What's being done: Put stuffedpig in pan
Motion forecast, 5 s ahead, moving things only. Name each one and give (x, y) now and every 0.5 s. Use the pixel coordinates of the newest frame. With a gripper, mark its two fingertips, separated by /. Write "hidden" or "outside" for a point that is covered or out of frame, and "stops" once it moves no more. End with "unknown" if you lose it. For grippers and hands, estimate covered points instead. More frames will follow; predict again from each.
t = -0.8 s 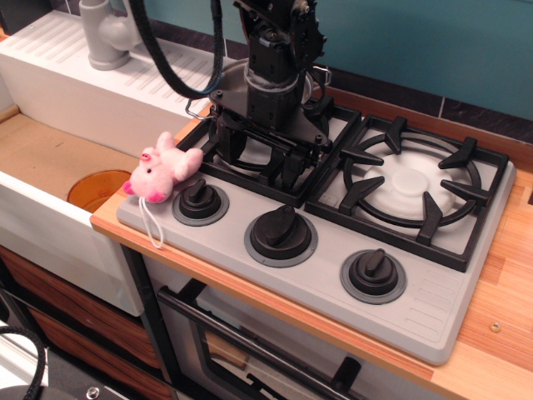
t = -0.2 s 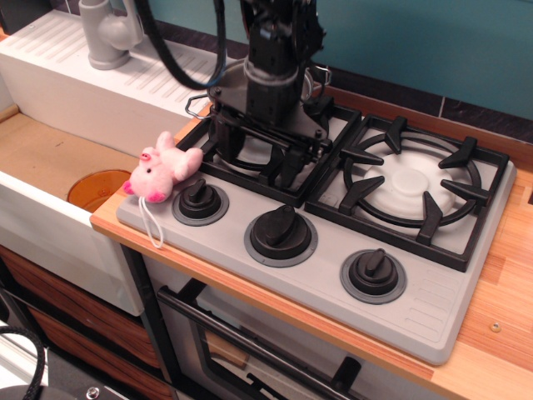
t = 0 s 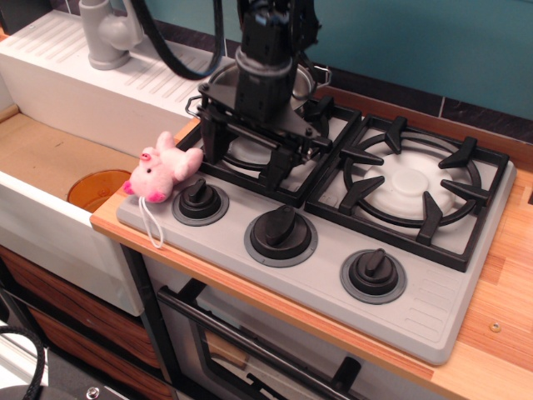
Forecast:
pink stuffed pig: (163, 169) (163, 169) (163, 169) (163, 169) (163, 171) (164, 175) (166, 174) (165, 173) (163, 172) (162, 170) (177, 160)
black robot gripper: (212, 163)/(271, 189) (211, 142)/(269, 170) (162, 113)/(214, 144) (127, 111)/(174, 142) (117, 134)/(164, 163) (119, 150)/(168, 175) (124, 150)/(172, 173) (136, 157)/(172, 173) (147, 163)/(171, 171) (152, 160)/(170, 168) (170, 145)/(187, 152)

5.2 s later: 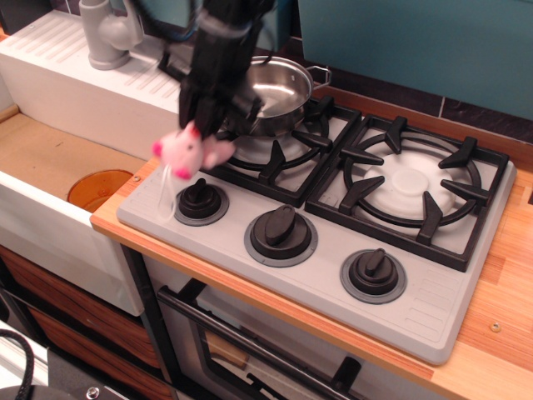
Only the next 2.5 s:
pink stuffed pig: (192, 150) (199, 86) (228, 60) (249, 68) (254, 86) (254, 94)
black robot gripper: (187, 132)/(203, 139) (195, 65)/(213, 73) (225, 40)/(243, 47) (244, 48)/(261, 55) (237, 51)/(275, 73) (231, 45)/(283, 75)

